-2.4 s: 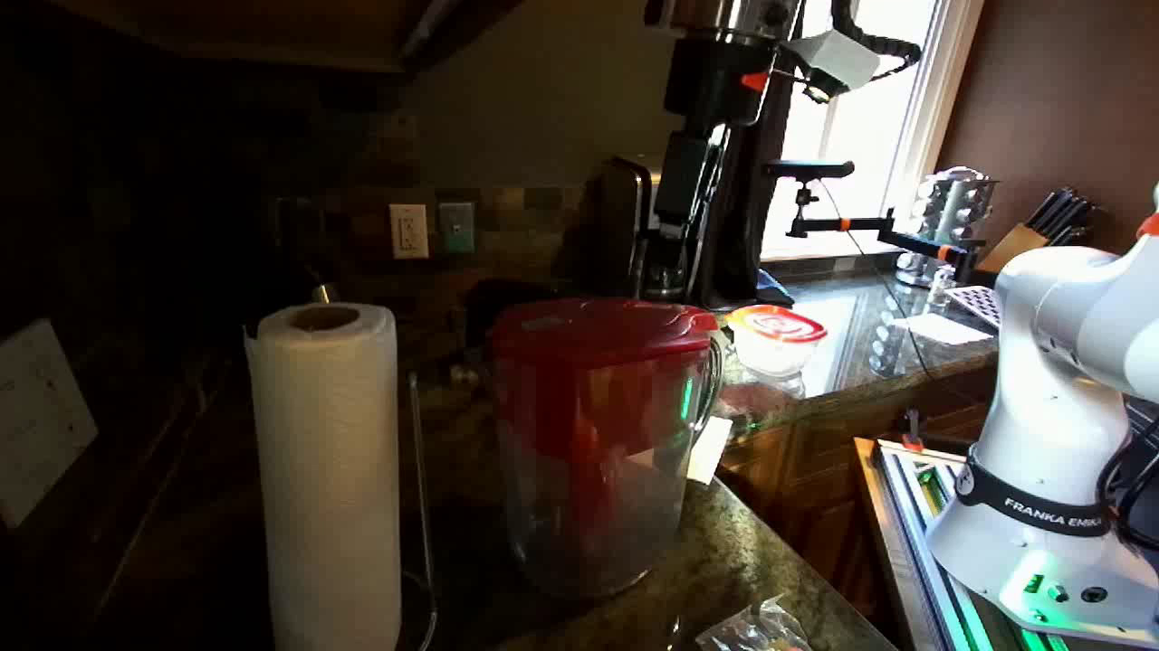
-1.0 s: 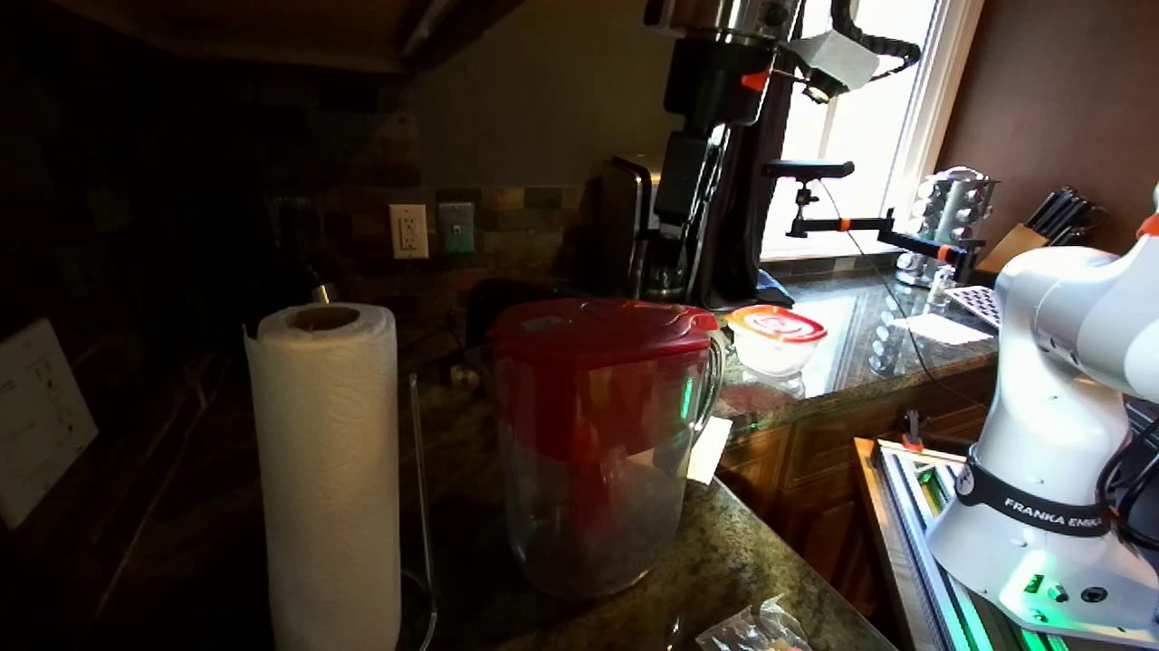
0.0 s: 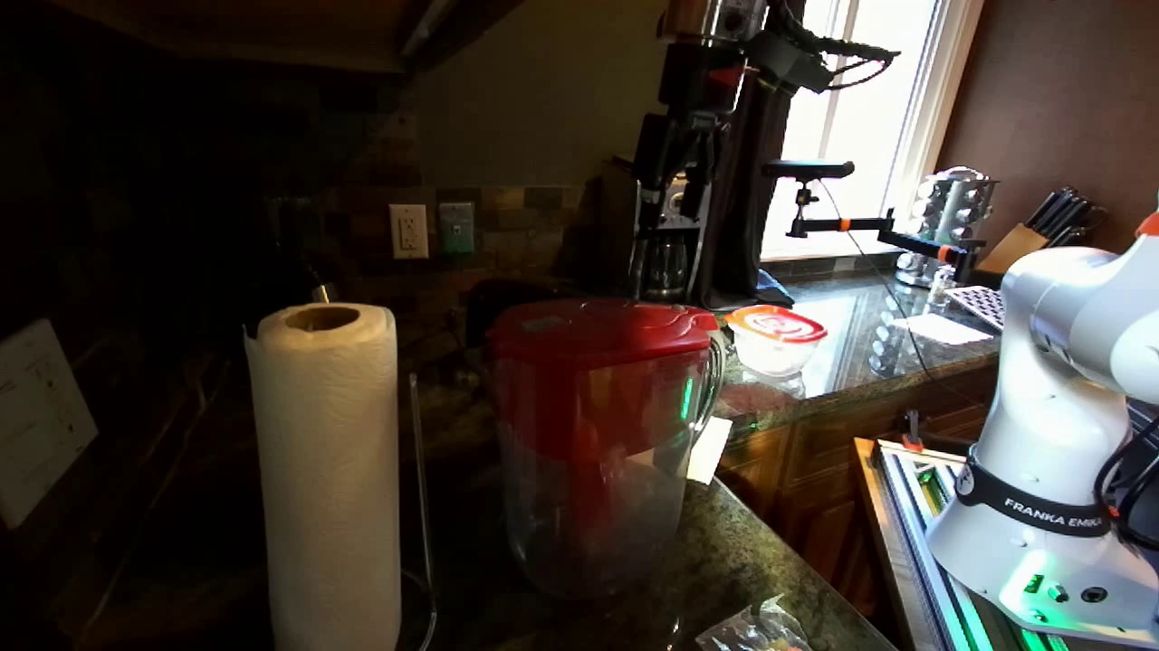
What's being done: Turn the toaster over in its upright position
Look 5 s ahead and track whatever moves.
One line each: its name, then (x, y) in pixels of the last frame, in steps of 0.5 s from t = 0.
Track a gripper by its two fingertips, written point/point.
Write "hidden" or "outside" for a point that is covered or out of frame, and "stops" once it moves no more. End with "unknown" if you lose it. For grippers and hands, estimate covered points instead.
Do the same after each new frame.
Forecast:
black robot gripper: (646, 228)/(697, 222) (654, 218)/(701, 215) (681, 208)/(699, 206) (683, 217)/(690, 214) (677, 220)/(683, 217) (662, 231)/(667, 229) (626, 246)/(633, 242) (621, 247)/(628, 244) (612, 267)/(619, 263) (601, 284)/(609, 280) (584, 291)/(591, 288)

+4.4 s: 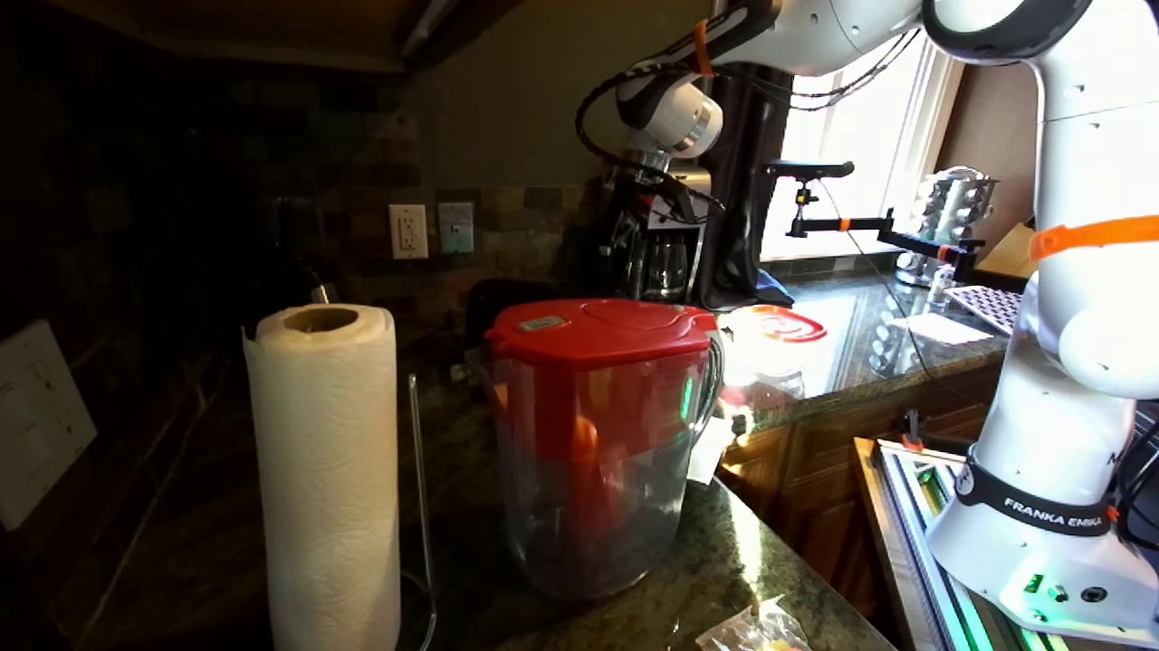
black toaster: (540, 336) (540, 336) (540, 336) (540, 336) (537, 338) (531, 340) (525, 338) (520, 337) (511, 340) (504, 351) (502, 358)
black robot gripper: (605, 282)/(612, 278) (587, 290)/(595, 286) (571, 297)/(579, 294) (562, 303)/(570, 299) (552, 308)/(559, 304) (548, 307)/(556, 303) (547, 300)/(554, 297) (546, 293)/(553, 290) stops

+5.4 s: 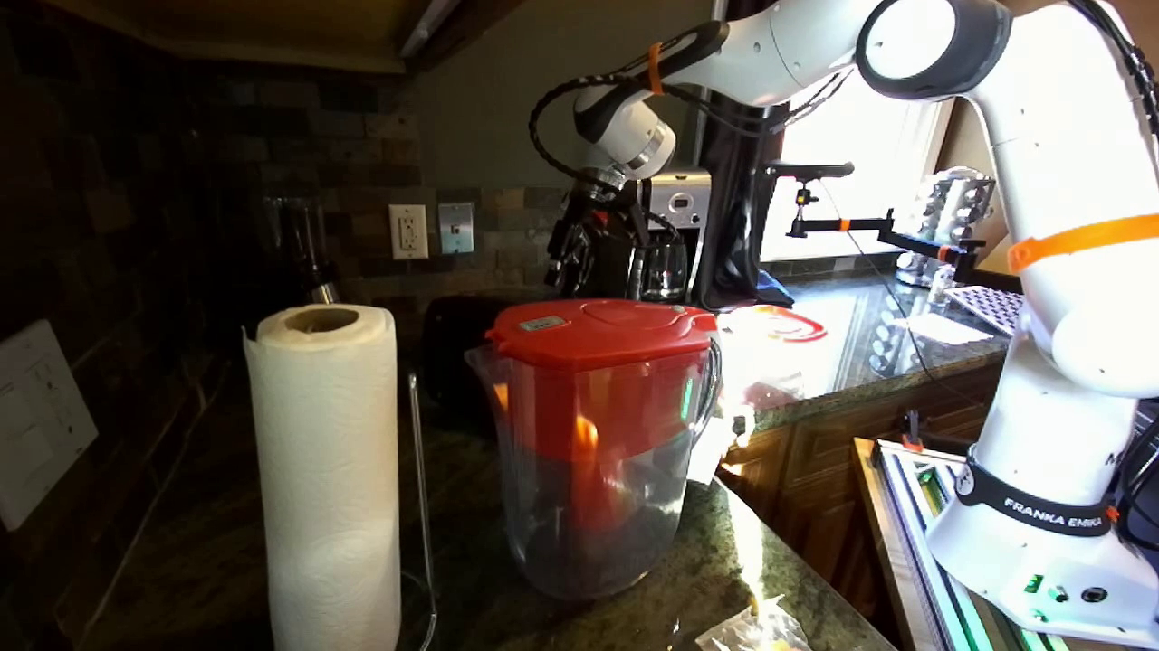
black toaster: (502, 358) (502, 358) (502, 358) (502, 358) (500, 354) (497, 347) (495, 339) (497, 329) (506, 324) (519, 322) (530, 321)
black robot gripper: (547, 286)/(554, 284) (549, 301)/(556, 298) (541, 315)/(548, 311) (533, 327)/(541, 324) (528, 326)/(536, 323) (524, 313)/(532, 310) (520, 300)/(528, 298) (517, 277)/(524, 277) (518, 271)/(525, 271) (521, 279)/(528, 279) (528, 293)/(536, 293)

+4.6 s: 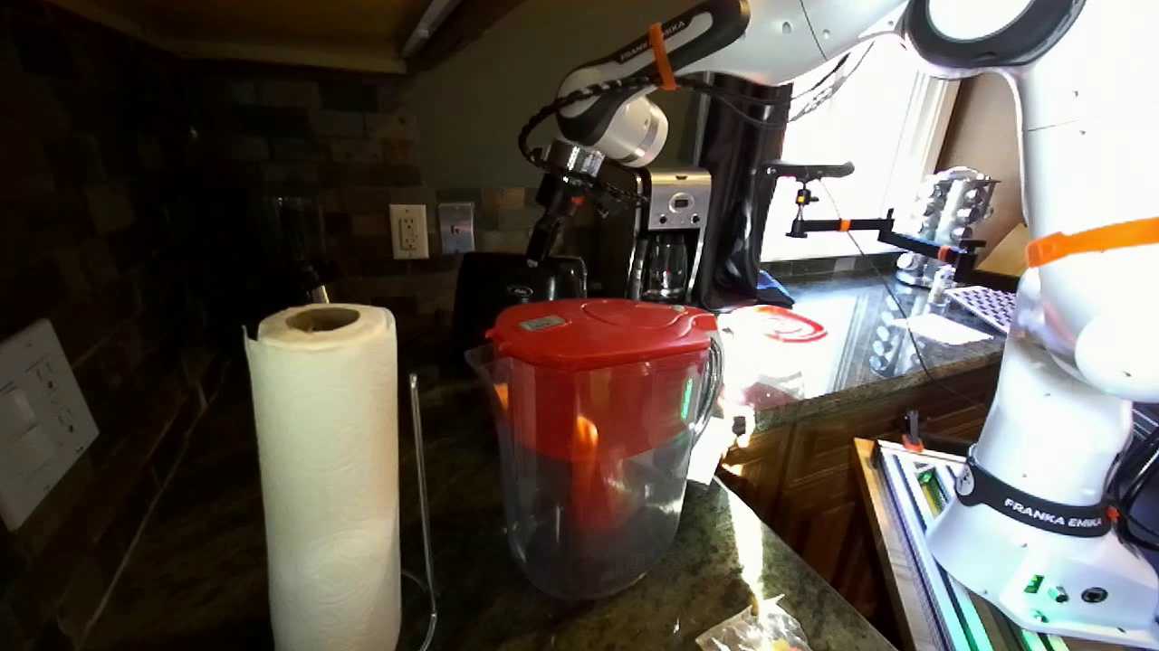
black robot gripper: (522, 282)/(529, 282) (530, 296)/(537, 296) (538, 295)/(545, 295) (544, 286)/(551, 286) (549, 271)/(556, 271) (556, 254)/(563, 254) (569, 235)/(576, 235) (590, 221)/(597, 221) (607, 218)/(614, 218) (617, 219)/(624, 219) (627, 220)/(634, 220)

